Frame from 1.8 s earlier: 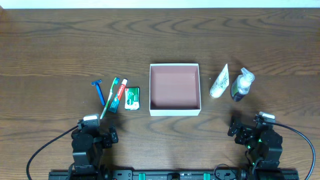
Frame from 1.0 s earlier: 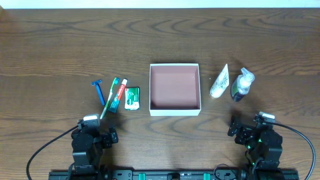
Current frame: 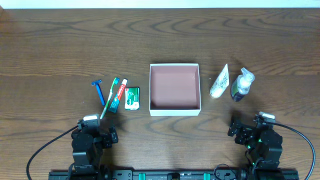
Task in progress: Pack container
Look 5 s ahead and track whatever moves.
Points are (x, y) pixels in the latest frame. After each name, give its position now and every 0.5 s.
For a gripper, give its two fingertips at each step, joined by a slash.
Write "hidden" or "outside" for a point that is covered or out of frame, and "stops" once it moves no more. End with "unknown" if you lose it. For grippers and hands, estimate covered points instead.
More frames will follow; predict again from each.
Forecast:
clear pump bottle: (242, 85) (242, 85) (242, 85) (242, 85) (242, 85) (244, 85) (246, 86) (253, 71) (214, 69) (192, 74) (190, 75)
right gripper: (234, 116)/(260, 119) (235, 104)/(261, 106) (236, 93)/(262, 93) (248, 66)/(273, 67) (239, 74)/(260, 78) (241, 77)/(257, 80) (243, 80)/(254, 82) (253, 70)/(266, 69) (212, 74)/(226, 66) (189, 72)/(200, 69) (185, 73)/(196, 71)

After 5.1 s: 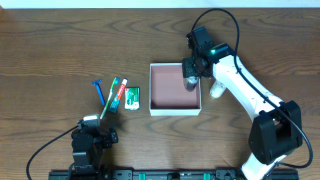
white lotion tube: (220, 82) (220, 82) (220, 82) (222, 80) (222, 71) (192, 84) (191, 85) (191, 87) stops
left gripper: (81, 122)/(111, 120) (81, 122)/(111, 120) (81, 122)/(111, 120) (81, 122)/(111, 120) (81, 122)/(111, 120) (81, 122)/(111, 120) (81, 122)/(111, 120) (81, 122)/(111, 120) (81, 122)/(111, 120) (81, 110)/(111, 110) (76, 88)/(106, 87)
right gripper: (186, 73)/(197, 71) (204, 68)/(224, 66) (214, 77)/(231, 75) (222, 78)/(229, 77) (232, 76)/(238, 71) (195, 82)/(200, 78) (221, 79)/(233, 78) (246, 76)/(265, 78) (266, 73)/(289, 79) (263, 72)/(285, 79) (262, 71)/(284, 78)

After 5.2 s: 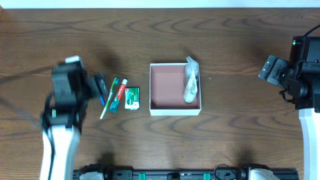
blue razor: (99, 92) (99, 92) (99, 92) (99, 90) (122, 82) (150, 85) (160, 94) stops
left gripper: (73, 76)/(102, 75) (85, 83)/(104, 82) (92, 87)/(102, 86) (96, 87)/(101, 86) (119, 80)/(124, 80) (148, 83)/(152, 83) (157, 89)/(163, 90) (154, 85)/(167, 87) (128, 80)/(142, 82) (97, 89)/(110, 89) (101, 93)/(112, 93)

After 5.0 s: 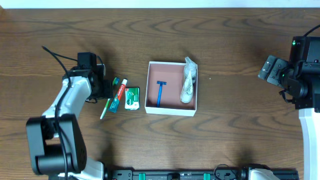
green toothbrush: (110, 98) (107, 97) (106, 98) (151, 78) (166, 88) (167, 86) (168, 89) (174, 91) stops
Colgate toothpaste tube: (118, 96) (118, 96) (118, 96) (118, 96) (118, 96) (118, 96) (118, 96) (118, 96) (118, 96) (118, 96) (127, 94)
left gripper: (101, 93)/(113, 93) (105, 93)/(110, 93) (105, 93)/(109, 93) (148, 79)/(152, 80) (164, 88)/(168, 89) (165, 85)/(169, 86) (162, 84)/(171, 87) (149, 82)/(159, 84) (107, 86)/(118, 88) (115, 91)/(122, 93) (125, 89)/(131, 91)

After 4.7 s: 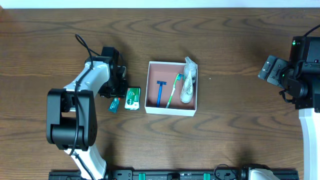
Colgate toothpaste tube: (118, 96) (134, 91) (150, 87) (164, 85) (165, 91) stops
green soap packet: (133, 98) (133, 98) (133, 98) (133, 98) (133, 98) (133, 98) (133, 99) (134, 99) (136, 93) (138, 83) (146, 77)
left gripper: (117, 91)/(122, 93) (133, 88)/(138, 89) (148, 85)/(154, 86) (161, 84)/(167, 85) (161, 86)/(170, 88) (139, 79)/(152, 81) (115, 78)/(131, 80) (124, 88)/(139, 90) (128, 87)/(144, 90) (129, 80)/(146, 82) (137, 76)/(154, 79)

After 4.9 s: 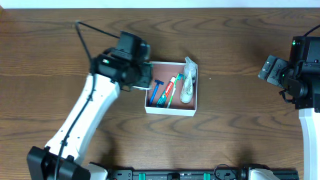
green soap packet: (143, 76) (156, 83) (165, 89) (162, 93) (160, 96) stops
left gripper: (134, 75)/(151, 78) (148, 81)/(164, 85) (154, 85)/(170, 89) (131, 78)/(154, 81) (101, 80)/(132, 81) (87, 98)/(121, 99) (80, 108)/(112, 107) (80, 118)/(110, 116) (81, 121)/(111, 120) stops

